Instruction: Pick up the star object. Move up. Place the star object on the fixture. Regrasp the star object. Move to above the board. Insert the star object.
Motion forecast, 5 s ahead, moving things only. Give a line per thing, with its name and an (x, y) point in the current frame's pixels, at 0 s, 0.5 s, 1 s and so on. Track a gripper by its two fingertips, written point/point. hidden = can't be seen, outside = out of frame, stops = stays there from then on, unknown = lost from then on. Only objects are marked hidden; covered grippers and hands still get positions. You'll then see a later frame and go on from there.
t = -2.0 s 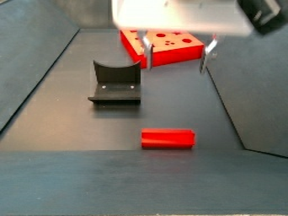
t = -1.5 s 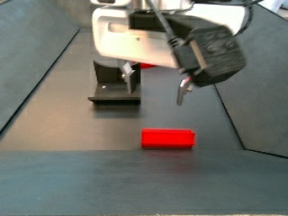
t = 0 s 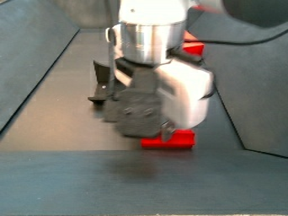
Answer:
red star-shaped peg: (168, 138) (168, 138) (168, 136) (164, 130) (162, 125) (163, 120) (165, 109) (166, 94) (170, 69) (153, 43) (137, 22)
gripper: (138, 115)/(164, 137) (136, 121)/(155, 145) (145, 120)/(162, 145) (154, 125)/(161, 136) (155, 124)/(164, 136) (155, 121)/(163, 132) (156, 107)/(165, 119) (156, 90)/(165, 102) (158, 68)/(169, 79) (149, 45)/(162, 54) (126, 23)/(141, 29)

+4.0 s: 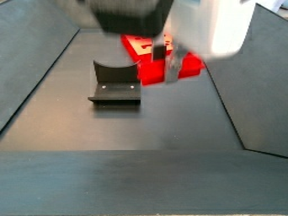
red star-shaped peg: (170, 69) (153, 43) (137, 22) (124, 11) (114, 16) (113, 21) (116, 31) hidden hidden hidden (117, 77)
gripper: (158, 68)/(169, 79) (149, 45)/(162, 54) (126, 23)/(141, 29) (113, 15)/(130, 18) (103, 21)/(121, 23) (105, 27)/(124, 27) (107, 33)/(125, 32) (110, 59)/(126, 59) (110, 80)/(124, 80) (100, 84)/(132, 83) (95, 66)/(130, 65)

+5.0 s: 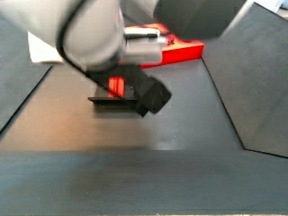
gripper: (95, 66)/(130, 65) (90, 41)/(129, 39) (92, 11)/(131, 8) (94, 9)/(131, 4) (94, 10)/(132, 5) (94, 9)/(133, 6) (94, 7)/(134, 5) (93, 5)/(134, 3) (98, 29)/(136, 26) (101, 55)/(136, 53) (103, 72)/(135, 70)

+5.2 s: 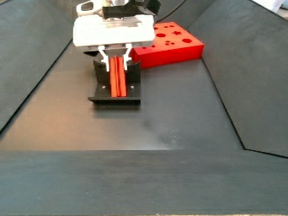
red star-shaped peg: (118, 77) (120, 62) (123, 32) (126, 8) hidden hidden hidden hidden hidden (178, 1) (177, 9)
gripper: (108, 73)/(128, 71) (113, 58)/(129, 58) (115, 28)/(134, 28) outside outside outside outside outside outside outside (172, 1)/(183, 2)

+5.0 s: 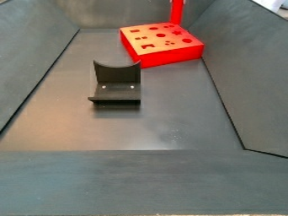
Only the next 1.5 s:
red star-shaped peg: (177, 9) (178, 13) (179, 16) (180, 20)
gripper: (172, 1)/(183, 2) (172, 9)/(182, 11) (174, 13)/(185, 14) (174, 16)/(185, 17)

